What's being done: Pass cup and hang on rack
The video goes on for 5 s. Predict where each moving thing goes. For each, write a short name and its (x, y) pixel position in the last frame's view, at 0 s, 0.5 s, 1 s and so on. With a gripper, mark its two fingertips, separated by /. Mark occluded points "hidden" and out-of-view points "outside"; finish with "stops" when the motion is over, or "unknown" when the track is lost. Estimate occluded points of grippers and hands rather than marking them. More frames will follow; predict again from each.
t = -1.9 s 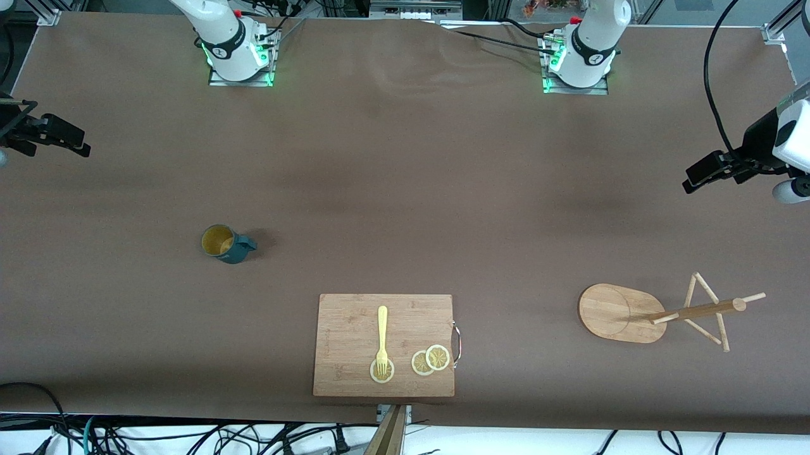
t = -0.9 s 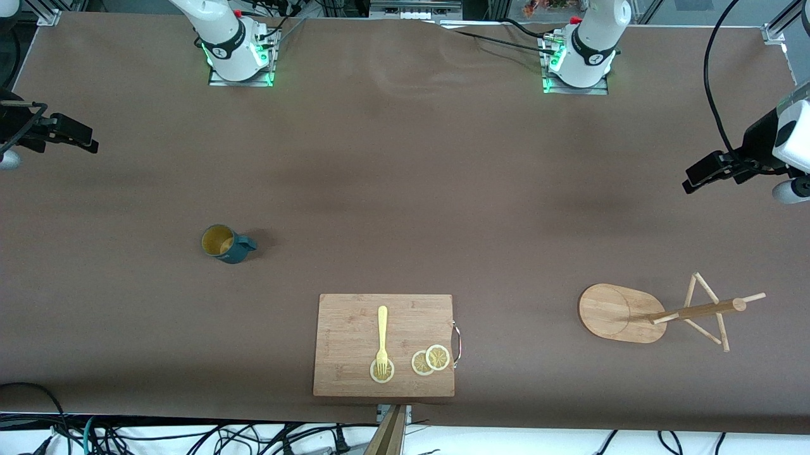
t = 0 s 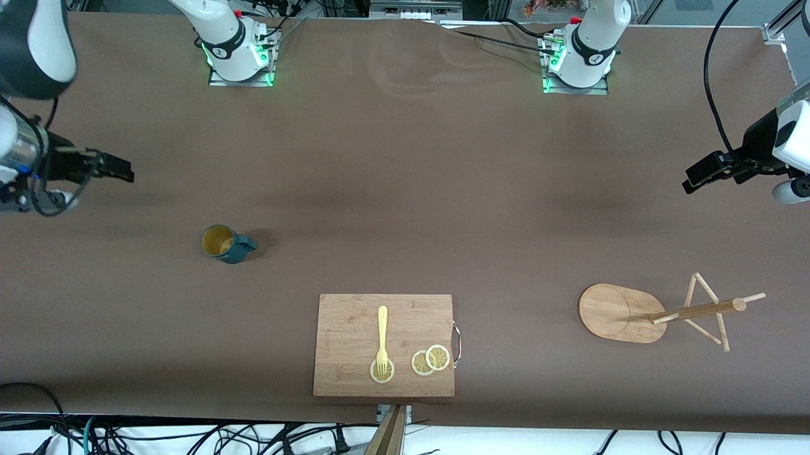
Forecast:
teal mug with yellow interior: (227, 244) (227, 244) (227, 244) (223, 248) (222, 249) (273, 230) (361, 208) (405, 204) (413, 210) (420, 217) (424, 220)
robot's left gripper: (686, 188)/(732, 179) (686, 188)/(732, 179) (686, 188)/(732, 179) (686, 188)/(732, 179) (686, 188)/(732, 179) (686, 189)/(732, 180) (663, 195)/(711, 188) (648, 181)/(697, 178) (618, 171)/(662, 172) (593, 170)/(631, 178) (565, 177)/(592, 199)
robot's right gripper: (85, 179)/(130, 178) (144, 232)/(183, 233) (175, 242)/(205, 244) (196, 245)/(210, 246) (194, 252)/(195, 252) (235, 231)/(237, 231) (337, 203)/(338, 203) (402, 204)/(404, 204) (406, 211)/(407, 211) (401, 221)/(412, 220) (362, 205)/(402, 204)

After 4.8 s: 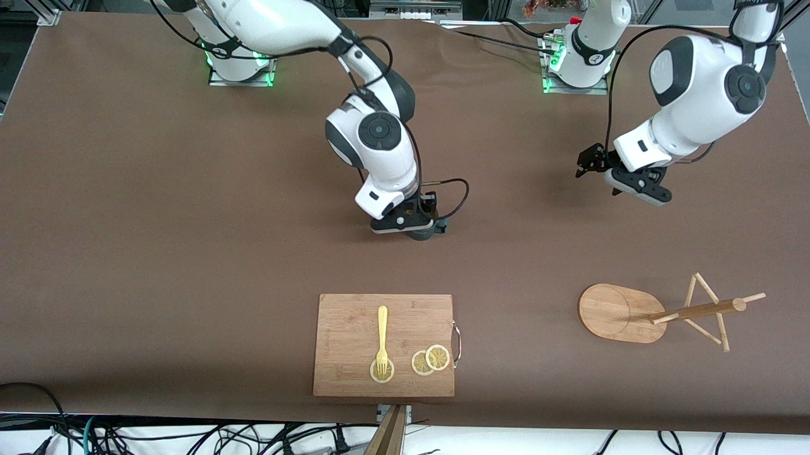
teal mug with yellow interior: (424, 220) (424, 220) (424, 220) (424, 220) (424, 220) (424, 220) (424, 220) (429, 219) (451, 215) (474, 211) (519, 210)
robot's left gripper: (579, 174)/(612, 190) (548, 176)/(570, 202) (525, 176)/(536, 208) (497, 178)/(500, 212) (473, 188)/(471, 222) (456, 201)/(453, 235) (443, 207)/(440, 241) (437, 213)/(434, 237) (439, 229)/(438, 236) (462, 228)/(462, 236) (553, 195)/(554, 203)
robot's right gripper: (397, 221)/(421, 218) (294, 194)/(339, 196) (126, 195)/(176, 197) (40, 149)/(87, 147) (48, 144)/(97, 139) (59, 154)/(105, 152) (52, 153)/(102, 149) (56, 153)/(106, 148) (59, 150)/(107, 145) stops

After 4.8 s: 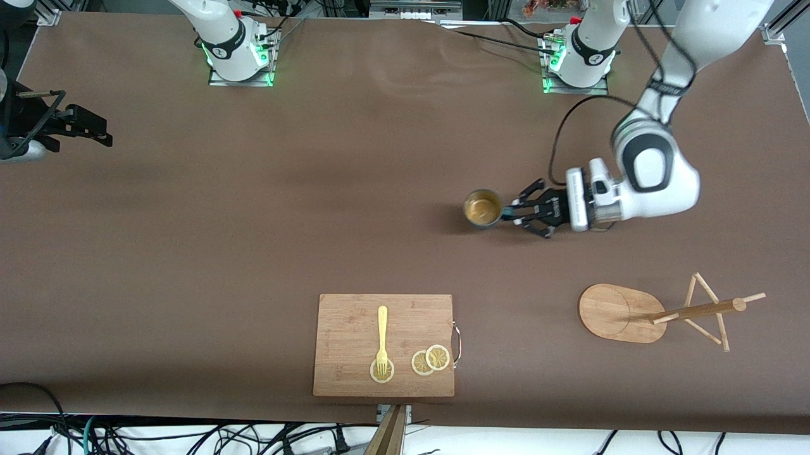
teal mug with yellow interior: (485, 209) (553, 212) (622, 216) (668, 235) (686, 259) (691, 271) (698, 275) (700, 277) (695, 279) (691, 280) (688, 282)
robot's left gripper: (501, 212)/(502, 220) (604, 189)/(606, 197) (654, 196)/(654, 201) (698, 230)/(694, 231) (702, 251)/(696, 249) (705, 260)/(698, 257) (718, 263)/(710, 260) (718, 266)/(710, 262) (719, 269)/(705, 264) (749, 262)/(715, 255) (788, 196)/(785, 207)

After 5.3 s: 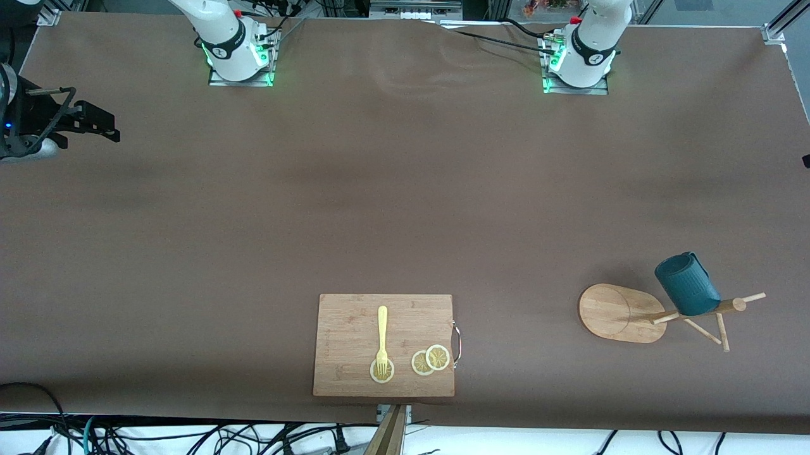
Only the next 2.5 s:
robot's left gripper: (806, 164)/outside (759, 128)/outside (694, 113)/(748, 117) (661, 136)/(713, 138) (671, 140)/(721, 140) (677, 146)/(728, 146)

